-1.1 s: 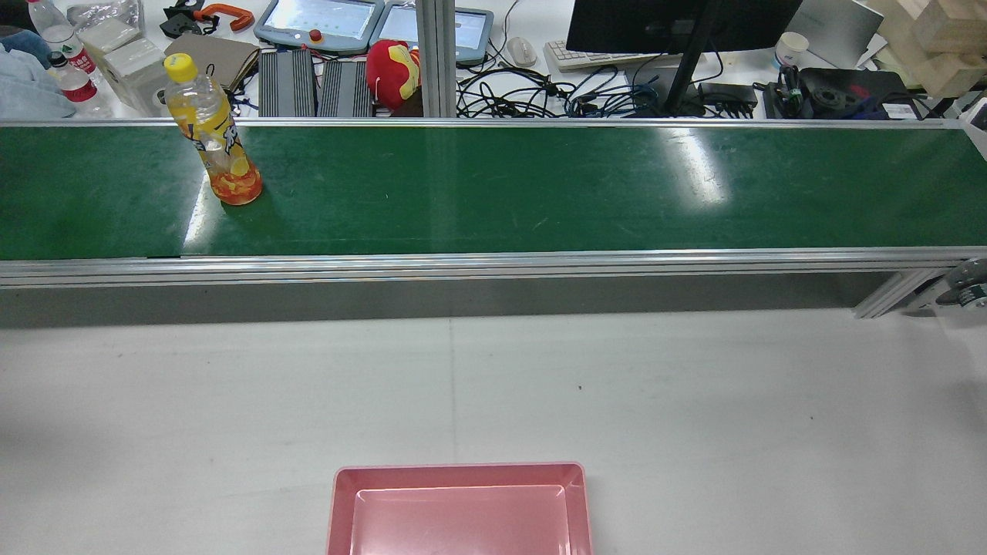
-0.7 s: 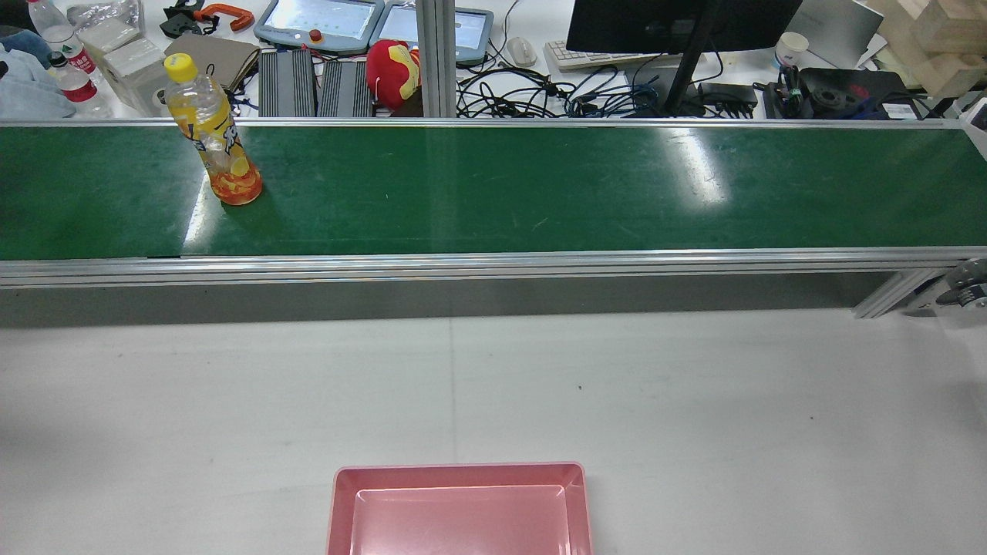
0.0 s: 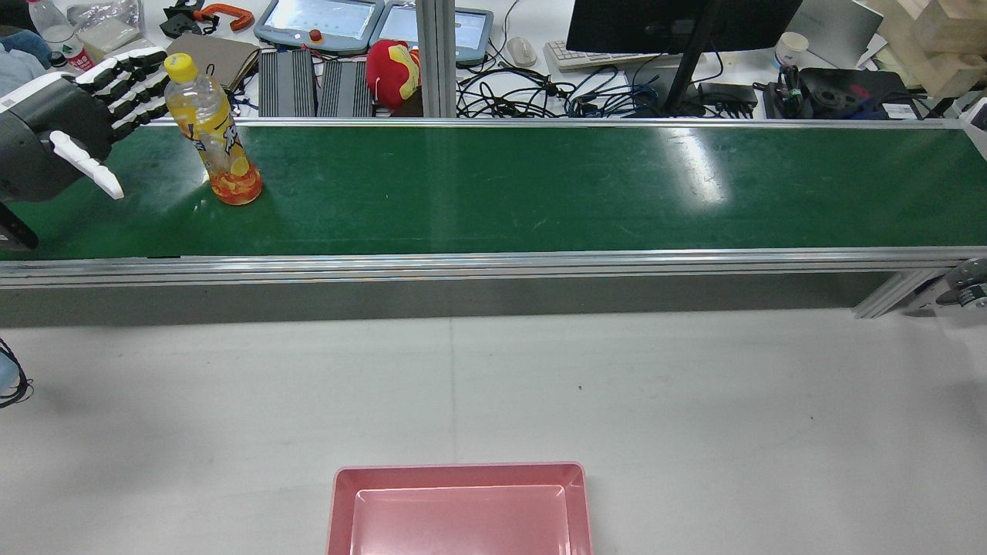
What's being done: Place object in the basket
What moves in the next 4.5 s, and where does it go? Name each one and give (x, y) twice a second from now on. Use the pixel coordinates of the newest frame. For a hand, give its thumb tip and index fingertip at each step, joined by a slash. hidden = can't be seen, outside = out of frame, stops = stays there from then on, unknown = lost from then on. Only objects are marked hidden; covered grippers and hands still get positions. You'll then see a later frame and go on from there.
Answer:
yellow-capped drink bottle: (214, 134) (214, 134) (209, 135) (191, 137) (216, 145) (323, 242) (416, 405) (427, 465) (419, 493) (418, 501)
five-fingered robot hand: (119, 194)/(163, 54) (189, 194)/(237, 63) (206, 176)/(247, 73) (211, 152)/(227, 128) (240, 160)/(252, 146) (346, 264)/(360, 252) (435, 429)/(453, 411) (445, 492)/(477, 469) (435, 526)/(496, 452) (429, 543)/(507, 409)

